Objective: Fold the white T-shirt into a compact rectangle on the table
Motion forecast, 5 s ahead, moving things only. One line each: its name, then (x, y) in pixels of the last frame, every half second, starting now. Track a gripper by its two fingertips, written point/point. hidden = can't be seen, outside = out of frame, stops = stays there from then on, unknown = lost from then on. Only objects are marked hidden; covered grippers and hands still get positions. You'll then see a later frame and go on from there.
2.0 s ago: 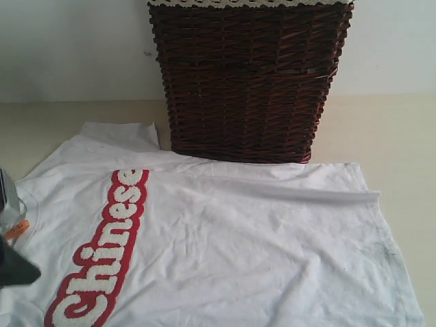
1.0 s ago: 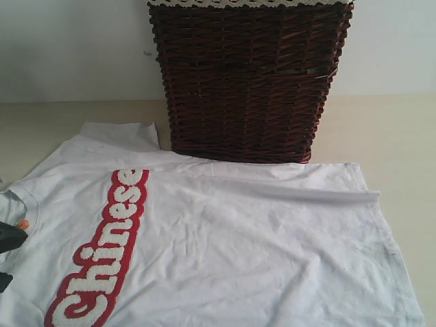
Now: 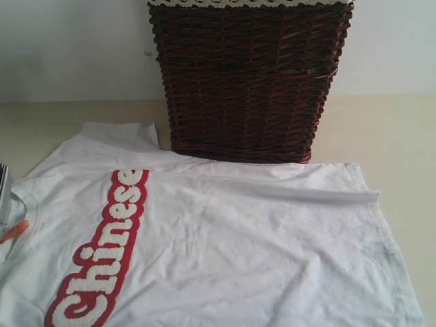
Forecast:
robot's left gripper: outside (10, 209)/outside (25, 196)/(7, 254) (23, 221)/outside stops
robot's right gripper: outside outside outside outside outside outside outside outside outside (403, 265)/(399, 246) (396, 298)/(376, 229)

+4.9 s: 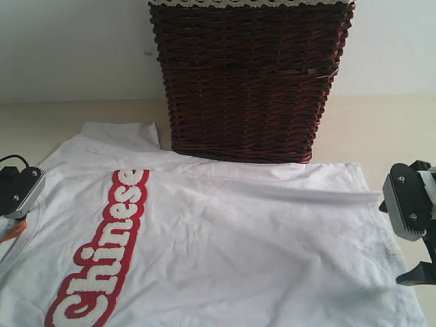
robot's right gripper: (398, 282)/(382, 214) (383, 278)/(366, 215) (397, 300)/(370, 238) (393, 299)/(372, 238) (394, 284)/(377, 222) (396, 296)/(378, 237) (393, 273)/(392, 268) stops

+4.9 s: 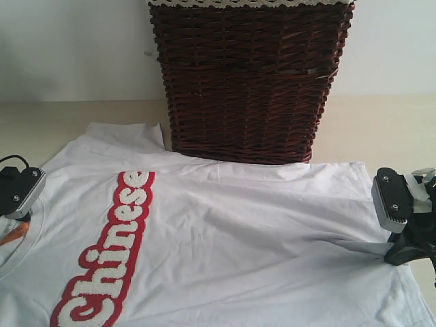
white T-shirt with red lettering: (206, 245) (206, 245) (206, 245) (204, 245) (204, 245) (204, 245) (204, 245) (204, 243) (202, 242) (199, 199) (195, 148)
robot's left gripper: (25, 222)/outside (25, 222)/outside (26, 222)/outside (7, 245)/(3, 250) (6, 245)/(3, 250) (5, 246)/(3, 251) (5, 246)/(3, 251) (4, 246)/(3, 251) outside outside outside
robot's right gripper: (393, 273)/(392, 268) (393, 273)/(392, 268) (393, 273)/(392, 268) (393, 272)/(392, 268) (393, 272)/(392, 268) (392, 272)/(391, 268) (392, 273)/(391, 268) (390, 271)/(390, 267) (426, 239)/(426, 235) outside outside

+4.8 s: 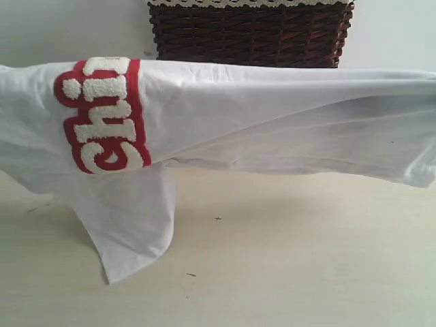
white T-shirt with red lettering: (196, 135) (193, 168) (198, 212) (211, 258) (245, 300) (249, 306) (234, 288) (218, 270) (218, 263) (201, 236) (172, 243)

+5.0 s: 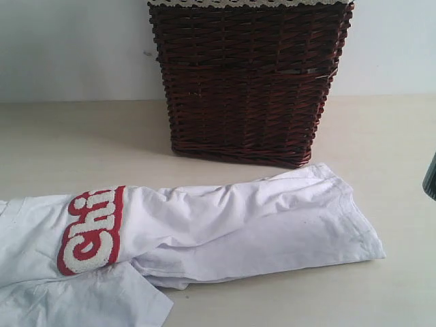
white T-shirt with red lettering: (172, 243) (172, 243) (172, 243) (172, 243) (172, 243) (172, 243) (172, 243) (172, 243) (172, 243) (172, 243) (183, 246)
robot's right gripper: outside outside outside outside outside outside outside outside (374, 206)/(375, 206) (334, 209)/(334, 209) (356, 247)/(356, 247)

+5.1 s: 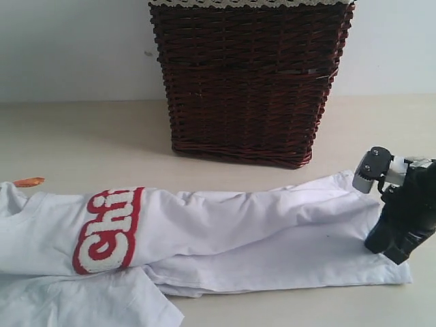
white T-shirt with red lettering: (185, 247) (244, 250) (244, 250) (244, 250) (244, 250) (244, 250) (244, 250) (244, 250) (244, 251) (245, 257) (249, 266)
robot's right gripper: (374, 260)/(374, 260) outside (381, 211)/(381, 211) (239, 292)/(239, 292) outside outside outside outside outside outside outside

